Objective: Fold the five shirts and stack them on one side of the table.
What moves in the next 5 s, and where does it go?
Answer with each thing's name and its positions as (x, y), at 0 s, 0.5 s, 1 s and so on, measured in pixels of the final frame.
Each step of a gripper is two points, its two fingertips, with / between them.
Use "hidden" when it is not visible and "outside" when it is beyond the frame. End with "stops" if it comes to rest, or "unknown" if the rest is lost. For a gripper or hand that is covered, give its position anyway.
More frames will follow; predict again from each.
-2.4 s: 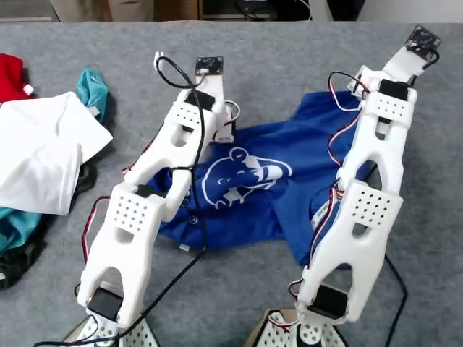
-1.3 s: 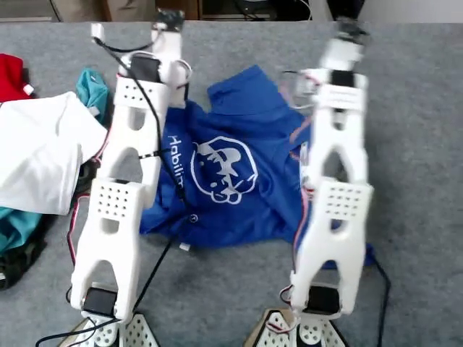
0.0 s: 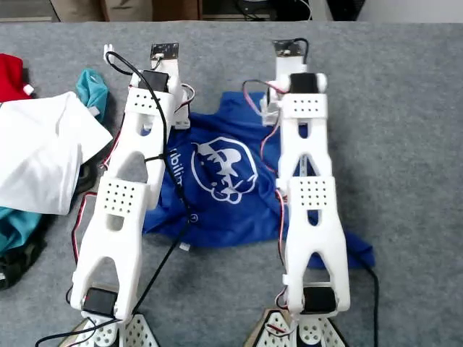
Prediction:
blue printed T-shirt: (245, 179) (250, 185) (257, 191) (259, 192) (255, 191) (253, 190) (252, 189) (252, 189) (254, 187) stops
left gripper: (168, 126)/(174, 127) (170, 138)/(176, 140) (178, 147)/(184, 149) (183, 155)/(198, 161) (172, 150)/(203, 159) (154, 130)/(194, 136) (143, 119)/(189, 121) (143, 119)/(190, 121) (148, 130)/(190, 130) (146, 134)/(172, 132) (134, 139)/(145, 140)
right gripper: (282, 123)/(289, 123) (297, 145)/(303, 144) (309, 158)/(314, 156) (315, 152)/(321, 149) (317, 142)/(323, 139) (313, 133)/(320, 130) (310, 128)/(318, 125) (310, 128)/(317, 126) (324, 124)/(331, 123) (336, 120)/(342, 120) (341, 119)/(348, 120)

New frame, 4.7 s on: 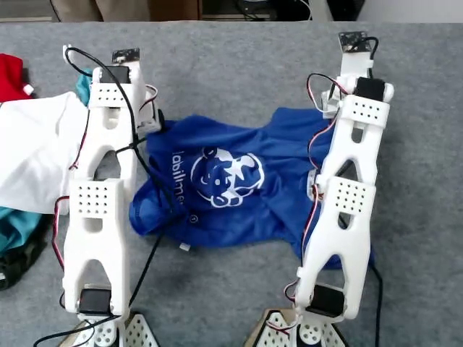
blue printed T-shirt: (254, 182) (254, 187) (250, 181) (250, 181) (250, 181) (250, 181) (250, 181) (249, 180) (248, 178) (246, 177) (254, 167)
left gripper: (143, 132)/(161, 130) (128, 144)/(135, 146) (133, 121)/(140, 121) (131, 123)/(139, 121) (134, 105)/(153, 101) (137, 112)/(160, 108) (137, 126)/(152, 123) (136, 123)/(144, 121) (133, 115)/(141, 113) (131, 107)/(137, 105) (113, 106)/(119, 103)
right gripper: (337, 119)/(344, 119) (344, 119)/(351, 120) (346, 119)/(352, 120) (346, 119)/(353, 119) (347, 118)/(354, 119) (347, 118)/(354, 119) (347, 118)/(354, 119) (346, 117)/(353, 118) (344, 116)/(350, 117) (342, 115)/(348, 116) (371, 81)/(378, 82)

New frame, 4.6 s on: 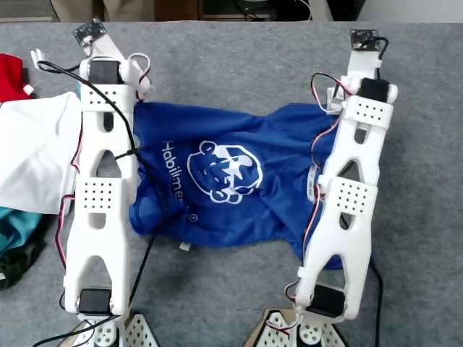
blue printed T-shirt: (246, 176) (256, 165) (267, 153) (280, 163) (286, 176) (266, 166) (240, 155) (232, 146) (223, 130) (230, 148) (235, 166)
left gripper: (130, 106)/(137, 103) (109, 106)/(115, 103) (87, 106)/(93, 103) (46, 125)/(53, 123) (8, 150)/(17, 148) (30, 144)/(38, 142) (90, 112)/(98, 109) (105, 84)/(112, 80) (97, 54)/(103, 50) (119, 90)/(127, 86) (119, 127)/(127, 124)
right gripper: (341, 115)/(348, 116) (379, 73)/(386, 74) (416, 31)/(423, 33) (445, 54)/(450, 57) (460, 82)/(462, 87) (435, 45)/(440, 48) (386, 16)/(394, 18) (358, 17)/(365, 18) (333, 16)/(340, 16) (339, 40)/(346, 40) (350, 74)/(357, 74)

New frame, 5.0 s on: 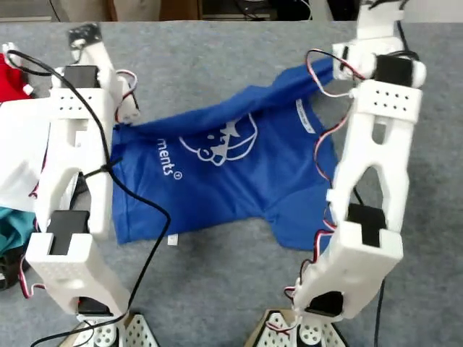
blue printed T-shirt: (235, 166) (239, 176) (240, 179) (240, 180) (240, 181) (238, 183) (232, 186) (229, 186) (226, 178) (223, 163) (221, 159)
left gripper: (119, 127)/(127, 124) (125, 158)/(133, 157) (126, 175)/(134, 175) (126, 190)/(134, 190) (126, 204)/(134, 205) (122, 212)/(145, 212) (114, 198)/(145, 198) (114, 171)/(125, 169) (117, 160)/(125, 158) (105, 130)/(112, 127) (94, 117)/(106, 112)
right gripper: (350, 74)/(357, 74) (357, 118)/(363, 119) (355, 156)/(362, 157) (351, 194)/(358, 193) (347, 231)/(354, 228) (349, 229)/(365, 224) (343, 199)/(363, 195) (321, 157)/(338, 156) (307, 132)/(317, 133) (307, 124)/(313, 124) (306, 120)/(316, 119)

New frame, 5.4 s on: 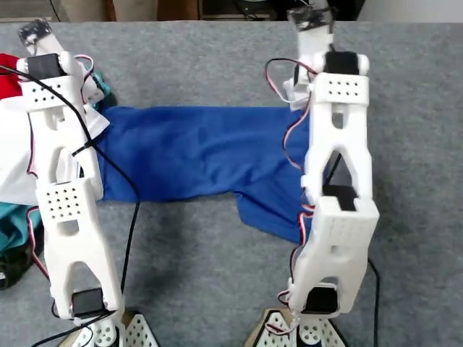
left gripper: (87, 109)/(109, 100) (92, 147)/(106, 147) (110, 182)/(121, 182) (115, 190)/(125, 188) stops
right gripper: (303, 116)/(320, 112) (290, 155)/(309, 146) (282, 182)/(302, 168) (274, 195)/(294, 180) (267, 205)/(285, 191) (259, 215)/(276, 201) (266, 206)/(283, 192) (271, 199)/(288, 185) (268, 215)/(284, 200) (264, 226)/(281, 209) (279, 220)/(287, 200)

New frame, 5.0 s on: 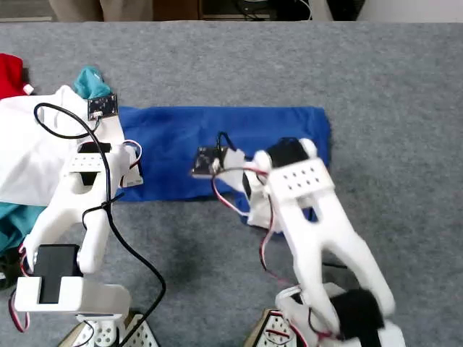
blue printed T-shirt: (221, 159) (221, 159) (221, 159) (221, 160) (218, 156) (215, 153) (212, 151) stops
left gripper: (116, 191)/(126, 189) (116, 191)/(126, 189) (116, 191)/(126, 189) (116, 191)/(126, 189) (116, 191)/(126, 189) (116, 191)/(126, 189) (116, 191)/(126, 189) (116, 191)/(126, 189) (116, 191)/(126, 189) (100, 158)/(130, 143) (99, 153)/(132, 136)
right gripper: (279, 220)/(287, 200) (284, 231)/(289, 208) (284, 234)/(287, 219) (284, 218)/(285, 211) (284, 190)/(285, 183) (285, 161)/(284, 155) (285, 143)/(284, 136) (290, 145)/(292, 135) (299, 152)/(312, 139) (299, 149)/(318, 136) (298, 147)/(317, 133)

